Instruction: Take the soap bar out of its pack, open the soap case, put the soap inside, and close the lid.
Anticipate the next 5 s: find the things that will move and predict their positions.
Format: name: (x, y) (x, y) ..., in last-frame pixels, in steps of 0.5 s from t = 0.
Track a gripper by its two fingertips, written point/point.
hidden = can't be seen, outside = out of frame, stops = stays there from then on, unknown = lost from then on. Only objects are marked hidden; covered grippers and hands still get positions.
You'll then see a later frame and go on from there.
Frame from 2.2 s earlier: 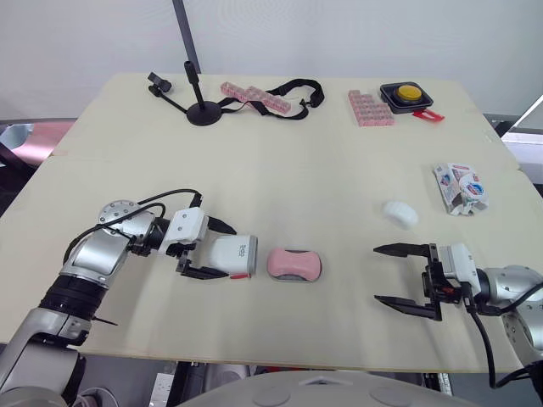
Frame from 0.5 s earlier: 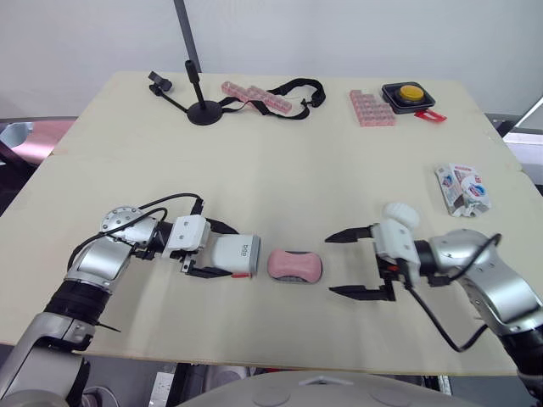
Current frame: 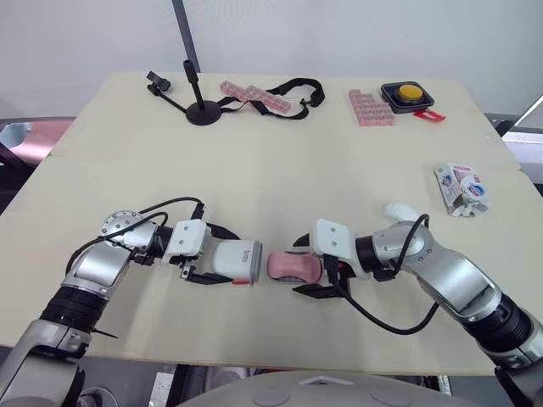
white soap case body: (237, 260) (237, 262) (237, 261) (240, 259) (245, 256) (250, 254) (266, 248) (276, 244) (278, 247) stops
pink soap bar on gray tray: (294, 265) (294, 266) (294, 264) (296, 261) (301, 258) (306, 254) (302, 249) (294, 245) (285, 247) stops
left gripper: (242, 242)/(234, 280) (242, 242)/(234, 282) (242, 242)/(235, 282) (245, 241)/(238, 280) (249, 237)/(243, 276) (254, 234)/(248, 273) (270, 229)/(265, 267) (278, 226)/(276, 264) (282, 228)/(279, 266) stops
right gripper: (293, 245)/(292, 289) (296, 249)/(296, 292) (294, 249)/(292, 284) (295, 247)/(294, 278) (300, 244)/(299, 274) (305, 241)/(305, 270) (301, 237)/(301, 266) (299, 232)/(299, 261) (300, 226)/(301, 265) (333, 233)/(330, 260) (322, 244)/(321, 257)

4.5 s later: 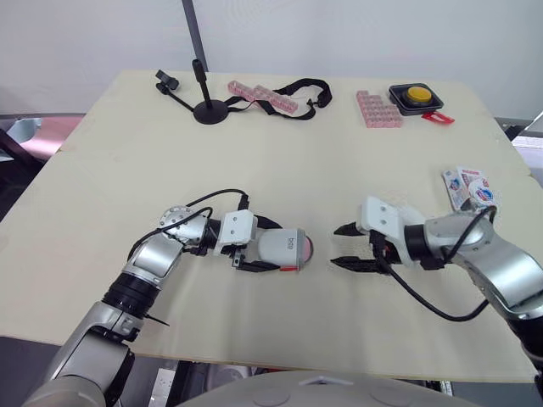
white soap case body: (281, 248) (282, 246) (283, 244) (283, 244) (287, 238) (295, 230) (296, 228) (297, 231) (301, 235) stops
pink soap bar on gray tray: (287, 248) (287, 247) (288, 245) (288, 244) (293, 239) (302, 230) (304, 228) (304, 231) (309, 234) stops
left gripper: (283, 229)/(281, 267) (284, 227)/(281, 265) (285, 225)/(282, 263) (285, 225)/(282, 262) (289, 219)/(287, 257) (297, 209)/(296, 250) (298, 207)/(298, 248) (298, 211)/(298, 252) (303, 214)/(301, 255) stops
right gripper: (333, 233)/(330, 260) (322, 244)/(321, 257) (315, 252)/(314, 255) (322, 255)/(321, 257) (328, 255)/(325, 259) (336, 254)/(327, 261) (331, 249)/(321, 256) (323, 245)/(312, 250) (318, 243)/(307, 248) (310, 240)/(301, 243) (309, 241)/(301, 242)

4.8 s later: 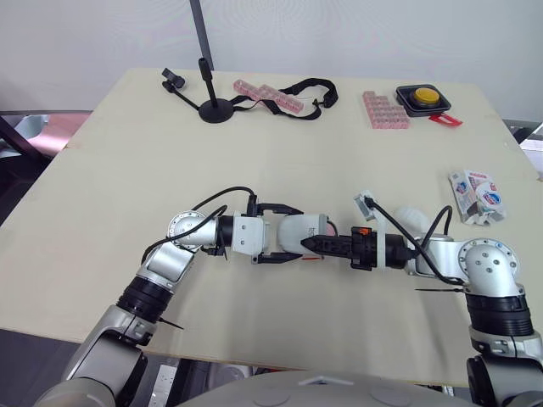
white soap case body: (302, 235) (303, 234) (304, 234) (305, 233) (342, 236) (351, 231) (349, 230) stops
pink soap bar on gray tray: (310, 234) (311, 233) (312, 232) (314, 231) (350, 232) hidden hidden hidden hidden hidden hidden
left gripper: (305, 214)/(303, 255) (304, 213)/(303, 255) (303, 211)/(303, 255) (302, 210)/(304, 254) (296, 199)/(301, 236) (333, 206)/(343, 246) (337, 206)/(345, 246) (341, 206)/(348, 246) (345, 206)/(350, 247) (346, 208)/(351, 244) (347, 211)/(353, 241)
right gripper: (309, 241)/(300, 242) (309, 240)/(301, 242) (310, 240)/(302, 241) (311, 239)/(303, 241) (347, 221)/(342, 250) (352, 219)/(351, 247) (351, 218)/(350, 245) stops

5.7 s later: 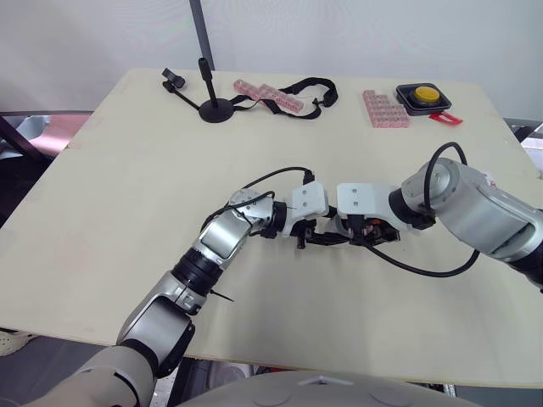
white soap case body: (345, 229) (345, 229) (338, 232) (330, 235) (322, 237) (319, 249) stops
pink soap bar on gray tray: hidden hidden hidden hidden (324, 235) (320, 247) stops
left gripper: (349, 215)/(351, 239) (349, 215)/(351, 238) (338, 218)/(341, 242) (327, 220)/(330, 246) (316, 222)/(320, 249) (311, 233)/(315, 263) stops
right gripper: (348, 217)/(349, 242) (348, 216)/(349, 242) (357, 222)/(357, 253) (367, 228)/(365, 263) (377, 233)/(372, 273) (423, 254)/(410, 291) (474, 261)/(453, 288) (462, 241)/(440, 264) (422, 204)/(402, 225) (413, 201)/(395, 219) (413, 206)/(397, 221)

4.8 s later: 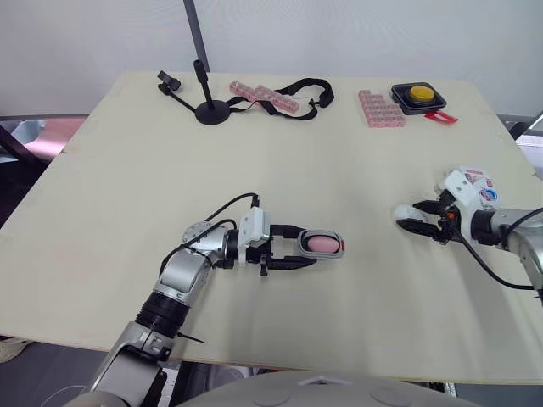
white soap case lid: (410, 216) (401, 214) (367, 205) (334, 224) (330, 230) (326, 236) stops
right gripper: (412, 205)/(396, 221) (404, 203)/(388, 219) (365, 192)/(356, 215) (328, 208)/(326, 237) (323, 214)/(323, 243) (320, 220)/(318, 248) stops

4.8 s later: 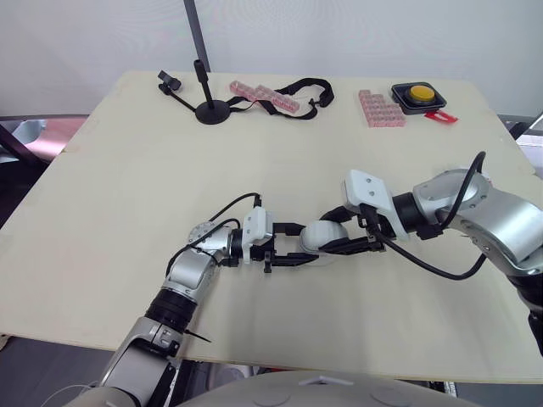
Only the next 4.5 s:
right gripper: (318, 220)/(317, 248) (318, 220)/(317, 248) (317, 219)/(317, 247) (317, 219)/(316, 254) (315, 218)/(315, 253) (311, 215)/(311, 250) (314, 198)/(312, 231) (362, 201)/(361, 222) (364, 216)/(363, 228) (351, 232)/(351, 236)

